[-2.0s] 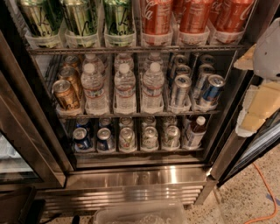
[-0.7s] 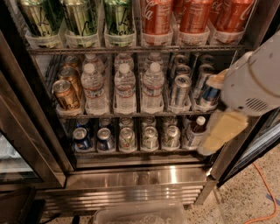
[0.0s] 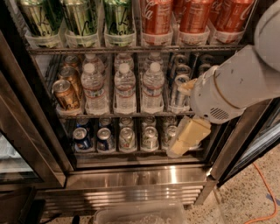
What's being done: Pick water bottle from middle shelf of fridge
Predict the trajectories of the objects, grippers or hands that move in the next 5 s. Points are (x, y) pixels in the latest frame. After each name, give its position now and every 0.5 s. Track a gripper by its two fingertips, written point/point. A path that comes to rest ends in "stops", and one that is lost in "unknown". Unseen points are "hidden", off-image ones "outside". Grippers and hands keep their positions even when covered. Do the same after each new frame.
robot gripper: (171, 155)/(178, 89) (165, 157)/(177, 92) (144, 164)/(165, 101) (119, 158)/(157, 105) (112, 154)/(154, 105) (107, 154)/(150, 106) (94, 156)/(140, 111) (93, 144)/(143, 108) (78, 142)/(132, 106) (72, 136)/(128, 102) (89, 115)/(146, 88)

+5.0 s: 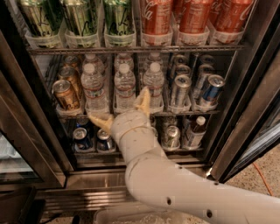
robot gripper: (89, 115)/(146, 88) (94, 115)/(151, 90) (99, 115)/(156, 92) (103, 114)/(156, 93) (105, 108)/(147, 93) (103, 105)/(141, 92) (100, 105)/(140, 92) (101, 102)/(139, 89) (105, 98)/(137, 88) (108, 94)/(137, 86) (110, 88)/(139, 81)

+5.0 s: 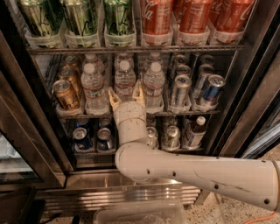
clear plastic water bottle: (125, 87) (125, 87) (125, 87) (125, 88) (126, 89) (129, 86) (133, 84) (145, 88) (168, 90) (183, 93) (198, 96)
robot gripper: (110, 88)/(139, 81) (112, 88)/(138, 82) (113, 88)/(136, 82) (113, 88)/(136, 82) (113, 87)/(137, 83) (115, 82)/(141, 79) (117, 79)/(145, 77) (128, 88)/(157, 83) (150, 91)/(181, 89) (164, 94)/(194, 94) (178, 97)/(207, 98)

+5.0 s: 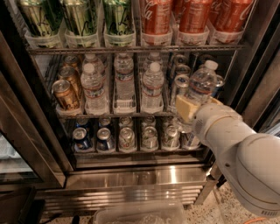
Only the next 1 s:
clear plastic water bottle: (198, 96) (191, 103) (174, 123)
robot gripper: (178, 97)/(207, 98) (172, 105)/(201, 104) (157, 127)/(185, 122)

